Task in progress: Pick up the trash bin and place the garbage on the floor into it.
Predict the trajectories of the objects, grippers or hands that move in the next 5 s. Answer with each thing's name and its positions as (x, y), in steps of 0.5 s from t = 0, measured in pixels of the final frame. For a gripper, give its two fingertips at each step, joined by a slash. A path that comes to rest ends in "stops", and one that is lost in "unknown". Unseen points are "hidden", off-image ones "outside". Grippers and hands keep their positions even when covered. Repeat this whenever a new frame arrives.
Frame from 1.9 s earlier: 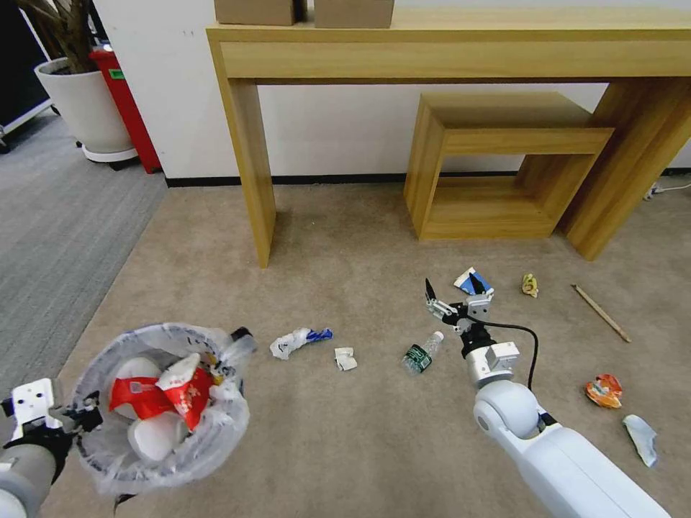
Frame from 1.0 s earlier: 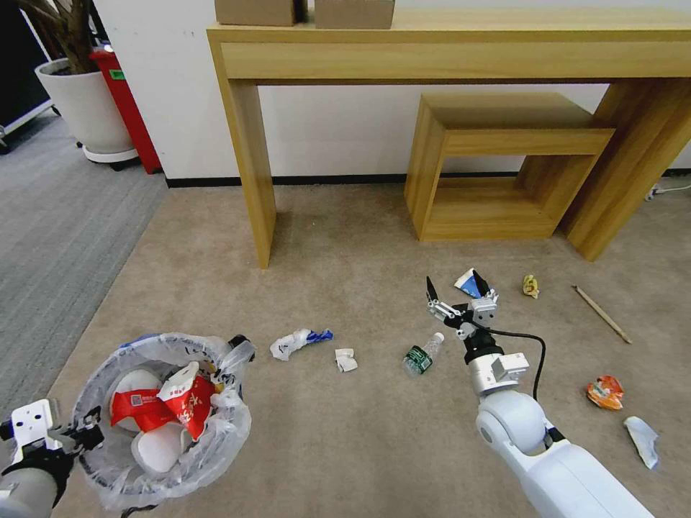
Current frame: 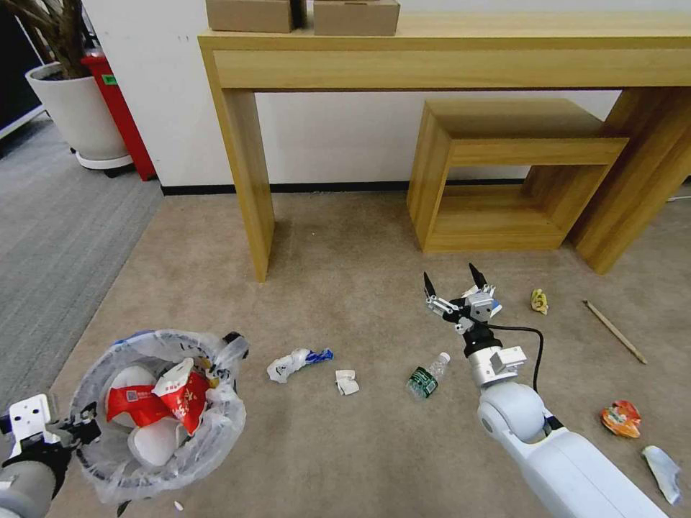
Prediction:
trash bin with plastic liner: (159, 417) (154, 415) (150, 414) (146, 416) (145, 428) (150, 436) (154, 438) (157, 437) (161, 436) (169, 436) (175, 434)
white and blue plastic wrapper: (298, 364) (297, 370) (296, 376) stops
crumpled white paper: (347, 382) (347, 389) (347, 396) stops
robot's left gripper: (95, 408)/(95, 408) (101, 412)/(101, 412) (89, 406)/(89, 406) (82, 409)/(82, 409) (82, 424)/(83, 424) (86, 436)/(86, 436) (90, 438)/(90, 438) (94, 439)/(94, 439) (100, 431)/(101, 430) (107, 427)/(107, 427) (115, 422)/(116, 422)
robot's right gripper: (470, 266)/(425, 275) (464, 272)/(420, 282) (427, 263)/(391, 289) (331, 301)/(332, 346) (285, 318)/(296, 358) (277, 332)/(287, 371) (284, 347)/(291, 384) (282, 361)/(287, 398) (300, 361)/(301, 398) (297, 353)/(296, 389) (304, 358)/(300, 393)

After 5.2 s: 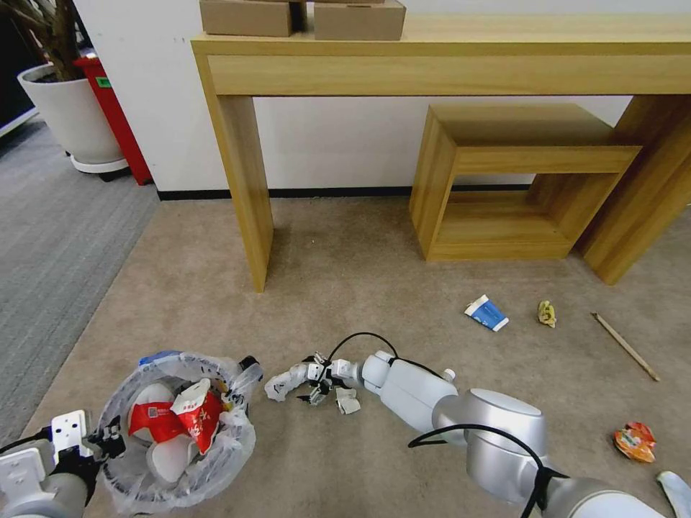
trash bin with plastic liner: (177, 432) (185, 427) (186, 427) (189, 427) (192, 427) (189, 426) (192, 421) (188, 416) stops
white and blue plastic wrapper: (296, 380) (296, 380) (296, 383) (288, 388) (281, 392) (276, 385) (273, 357) (266, 305) (240, 331) (209, 378) (179, 425)
robot's left gripper: (118, 421)/(118, 421) (127, 415)/(128, 415) (130, 413)/(130, 413) (135, 413)/(135, 413) (138, 411)/(139, 411) (136, 408)/(136, 408) (137, 401)/(137, 401) (133, 396)/(134, 396) (131, 401)/(132, 401) (128, 401)/(128, 401) (132, 395)/(132, 395)
robot's right gripper: (303, 362)/(298, 397) (306, 361)/(299, 396) (307, 370)/(299, 405) (302, 377)/(296, 400) (294, 386)/(293, 389) (291, 378)/(291, 378) (285, 356)/(285, 357) (281, 306)/(281, 307) (249, 239)/(249, 239) (226, 333)/(226, 333) (202, 412)/(202, 412)

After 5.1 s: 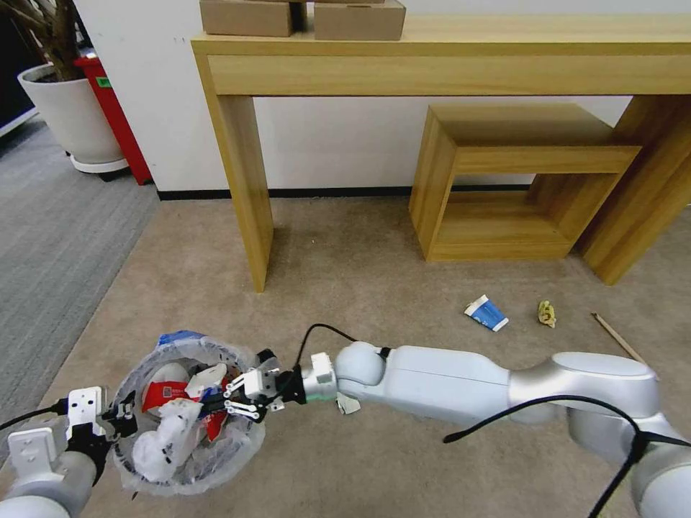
trash bin with plastic liner: (189, 415) (192, 415) (192, 418) (192, 420) (192, 422) (198, 426) (207, 430) (210, 426) (211, 421) (211, 426) (211, 428)
white and blue plastic wrapper: (173, 435) (190, 418) (189, 422) (188, 426) (189, 431) (198, 434) (208, 434) (210, 432) (212, 428) (213, 433) (212, 434)
robot's left gripper: (133, 396)/(133, 396) (135, 399)/(135, 399) (137, 402)/(137, 402) (136, 403)/(136, 403) (132, 404)/(132, 404) (144, 408)/(144, 408) (154, 406)/(154, 406) (152, 402)/(152, 402) (154, 401)/(154, 401) (155, 406)/(155, 406) (154, 409)/(154, 409)
robot's right gripper: (195, 412)/(195, 412) (207, 385)/(207, 385) (197, 390)/(197, 391) (194, 378)/(198, 397) (197, 348)/(206, 399) (207, 285)/(204, 343) (333, 220)/(311, 262) (437, 234)/(399, 251) (517, 257)/(471, 267) (527, 286)/(480, 299) (522, 286)/(476, 300)

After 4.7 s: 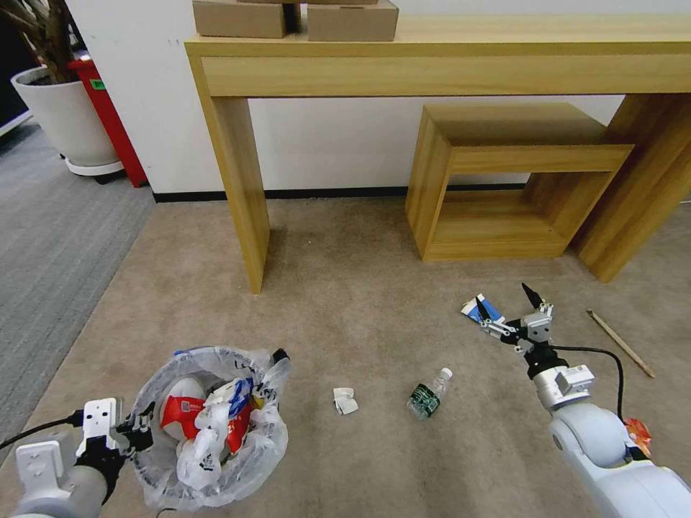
trash bin with plastic liner: (211, 427) (211, 428) (211, 427) (210, 425) (188, 418) (182, 425) (184, 427) (186, 427) (188, 426) (191, 432) (195, 438)
white and blue plastic wrapper: (212, 434) (212, 435) (212, 434) (211, 431) (192, 423) (188, 429) (189, 431) (191, 431) (192, 432) (196, 438) (199, 444)
crumpled white paper: (344, 400) (342, 400) (324, 402) (309, 404) (309, 404) (309, 404) (326, 404) (348, 404) (369, 404) stops
robot's left gripper: (153, 408)/(153, 408) (153, 408)/(153, 408) (150, 406)/(150, 406) (152, 406)/(152, 406) (130, 402)/(130, 402) (121, 411)/(121, 411) (124, 414)/(125, 414) (125, 413)/(125, 412) (127, 411)/(128, 411) (131, 410)/(132, 410) (138, 422)/(138, 422)
robot's right gripper: (523, 286)/(477, 299) (522, 287)/(476, 301) (523, 285)/(477, 299) (526, 288)/(479, 301) (490, 271)/(447, 291) (468, 263)/(427, 283) (466, 266)/(424, 286) (461, 269)/(419, 288) (462, 270)/(419, 289) (448, 250)/(409, 272) (434, 272)/(395, 292)

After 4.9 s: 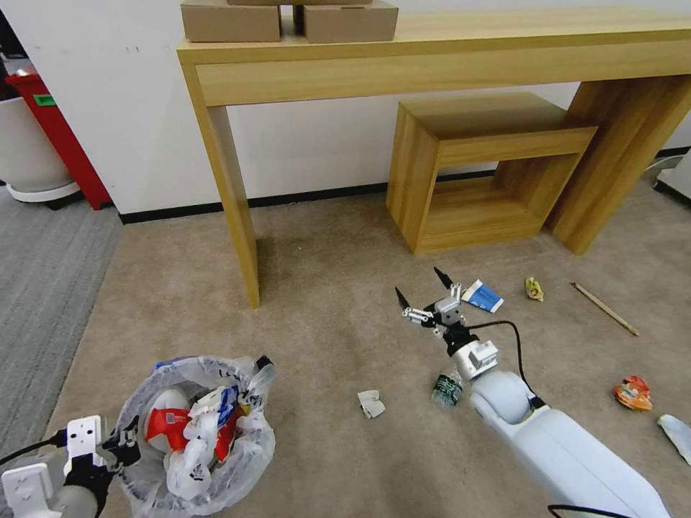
trash bin with plastic liner: (194, 437) (197, 439) (200, 440) (198, 445) (198, 452) (199, 459) (202, 465) (199, 467) (195, 467) (201, 471) (205, 473)
white and blue plastic wrapper: (199, 444) (200, 446) (202, 447) (200, 452) (201, 458) (203, 465) (206, 470) (203, 472) (200, 473) (204, 477) (209, 479)
robot's left gripper: (136, 421)/(137, 421) (138, 424)/(138, 424) (141, 423)/(141, 423) (139, 429)/(139, 429) (140, 437)/(140, 437) (139, 444)/(140, 444) (145, 453)/(145, 453) (140, 454)/(141, 454) (139, 454)/(139, 454) (143, 459)/(143, 458) (148, 460)/(149, 460)
robot's right gripper: (434, 269)/(396, 289) (436, 272)/(397, 292) (438, 272)/(401, 294) (403, 340)/(387, 374) (414, 364)/(393, 393) (405, 378)/(384, 407) (396, 375)/(374, 404) (382, 375)/(360, 403) (370, 382)/(347, 409) (386, 390)/(364, 417) (388, 395)/(365, 421)

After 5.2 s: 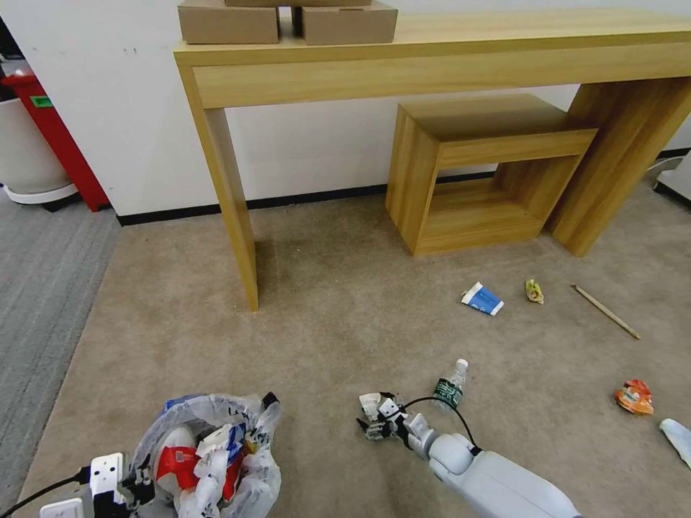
robot's right gripper: (382, 395)/(359, 421) (369, 392)/(346, 418) (363, 388)/(346, 407) (355, 384)/(351, 388) (363, 383)/(356, 390) (377, 381)/(356, 403) (375, 387)/(351, 412) (370, 395)/(345, 420) (372, 398)/(347, 422) (366, 390)/(349, 407) (360, 397)/(358, 399)

